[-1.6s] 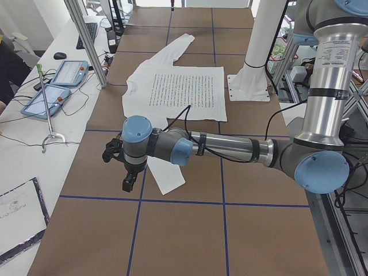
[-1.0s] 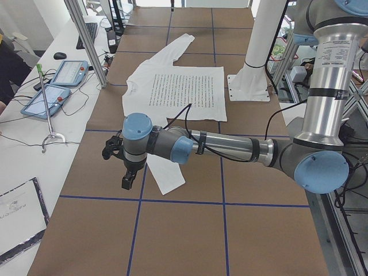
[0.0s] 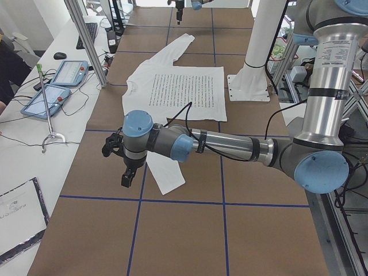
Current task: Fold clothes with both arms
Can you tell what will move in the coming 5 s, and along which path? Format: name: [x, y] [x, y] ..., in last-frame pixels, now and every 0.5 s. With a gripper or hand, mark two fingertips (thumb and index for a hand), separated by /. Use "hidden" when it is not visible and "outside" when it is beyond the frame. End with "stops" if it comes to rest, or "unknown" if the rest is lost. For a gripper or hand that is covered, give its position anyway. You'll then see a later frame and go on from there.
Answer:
robot's right gripper: [179, 25]/[181, 22] [181, 33]/[184, 30] [182, 34]/[185, 32] [184, 35]/[187, 33] [185, 35]/[187, 34] [185, 36]/[188, 34] [186, 36]/[187, 35] [186, 35]/[186, 35] [178, 36]/[178, 36] [166, 45]/[166, 45] [151, 59]/[151, 59]

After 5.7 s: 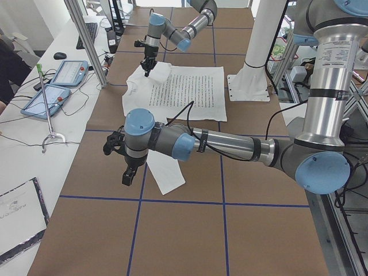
robot's left gripper: [129, 182]/[139, 164] [129, 183]/[139, 164] [129, 183]/[139, 164] [130, 183]/[140, 164] [130, 183]/[140, 164] [130, 183]/[140, 164] [132, 178]/[142, 161] [143, 188]/[149, 171] [154, 193]/[157, 177] [160, 194]/[163, 180] [163, 194]/[165, 182]
robot's right gripper: [147, 78]/[147, 77] [149, 86]/[149, 86] [150, 89]/[150, 89] [153, 93]/[153, 93] [155, 95]/[155, 95] [153, 95]/[157, 93] [144, 84]/[154, 83] [148, 65]/[156, 64] [152, 57]/[160, 56] stops

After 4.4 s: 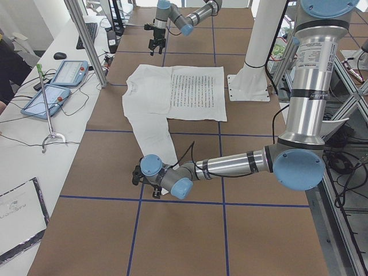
white long-sleeve printed shirt: [171, 104] [171, 104] [171, 104] [171, 104] [171, 103] [171, 103] [171, 100] [172, 97] [172, 94] [173, 92] [174, 91]
robot's left gripper: [159, 194]/[162, 179] [162, 194]/[165, 182] [164, 196]/[166, 183] [164, 196]/[166, 185] [165, 190]/[165, 189] [161, 175]/[161, 175] [158, 137]/[158, 137] [162, 91]/[162, 91] [160, 66]/[160, 66] [164, 55]/[164, 54] [173, 55]/[173, 55]
robot's right gripper: [152, 56]/[160, 55] [152, 56]/[160, 55] [152, 56]/[160, 55] [152, 56]/[160, 54] [152, 55]/[160, 54] [153, 54]/[160, 53] [154, 51]/[160, 49] [155, 48]/[160, 45] [156, 45]/[162, 42] [159, 44]/[164, 41] [160, 44]/[165, 41]

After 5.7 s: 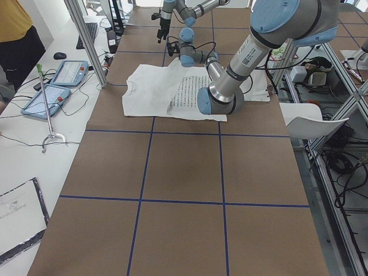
person's hand: outside outside outside outside outside outside outside outside [47, 29]/[51, 30] [52, 30]/[55, 31] [56, 31]/[58, 32]
robot's left gripper: [180, 59]/[180, 58] [181, 61]/[179, 53] [180, 67]/[179, 58] [174, 81]/[174, 72] [172, 85]/[172, 76] [172, 86]/[172, 77] [172, 88]/[172, 79] [172, 88]/[172, 79] [172, 89]/[172, 80] [187, 99]/[185, 90] [214, 111]/[210, 103]
robot's right gripper: [160, 44]/[165, 41] [160, 44]/[165, 41] [169, 53]/[175, 51] [194, 62]/[200, 58] [211, 65]/[217, 61] [217, 67]/[223, 63] [219, 70]/[225, 67] [219, 70]/[224, 67] [221, 69]/[221, 69] stops

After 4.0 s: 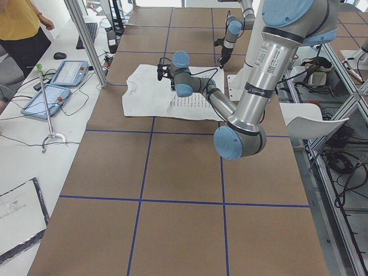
person's hand: [47, 29]/[51, 30] [51, 30]/[54, 31] [56, 31]/[58, 32] stops
robot's left gripper: [172, 89]/[172, 80] [185, 99]/[184, 89] [213, 110]/[209, 103] [223, 119]/[218, 112] [225, 122]/[221, 115] [228, 122]/[223, 116] [228, 122]/[224, 116] [227, 122]/[224, 119] [226, 120]/[225, 120] [227, 113]/[227, 113] [217, 96]/[217, 96]
robot's right gripper: [221, 69]/[221, 69] [221, 68]/[221, 68] [221, 68]/[221, 68] [221, 68]/[221, 68] [221, 68]/[221, 68] [221, 68]/[221, 68] [221, 68]/[221, 68] [221, 68]/[221, 68] [221, 68]/[221, 68] [221, 66]/[221, 66] [213, 59]/[213, 59]

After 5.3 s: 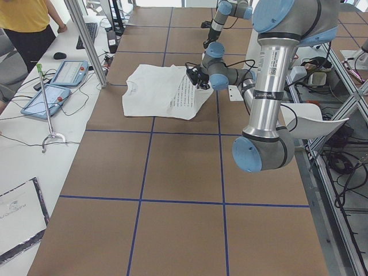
white long-sleeve printed shirt: [168, 90] [163, 90] [157, 90] [155, 90] [153, 90] stops
robot's left gripper: [198, 88]/[198, 88] [174, 89]/[174, 89] [153, 94]/[153, 94] [141, 99]/[141, 99] [134, 104]/[134, 104] [130, 108]/[130, 108] [130, 110]/[130, 110] [130, 111]/[130, 111] [129, 113]/[128, 110] [124, 113]/[123, 109] [124, 114]/[123, 110]
robot's right gripper: [206, 55]/[206, 55] [190, 51]/[190, 51] [170, 50]/[170, 50] [153, 53]/[153, 53] [145, 59]/[145, 59] [144, 60]/[144, 60] [143, 61]/[143, 61] [142, 62]/[143, 62] [140, 62]/[144, 61] [149, 62]/[154, 61] [171, 64]/[177, 62]

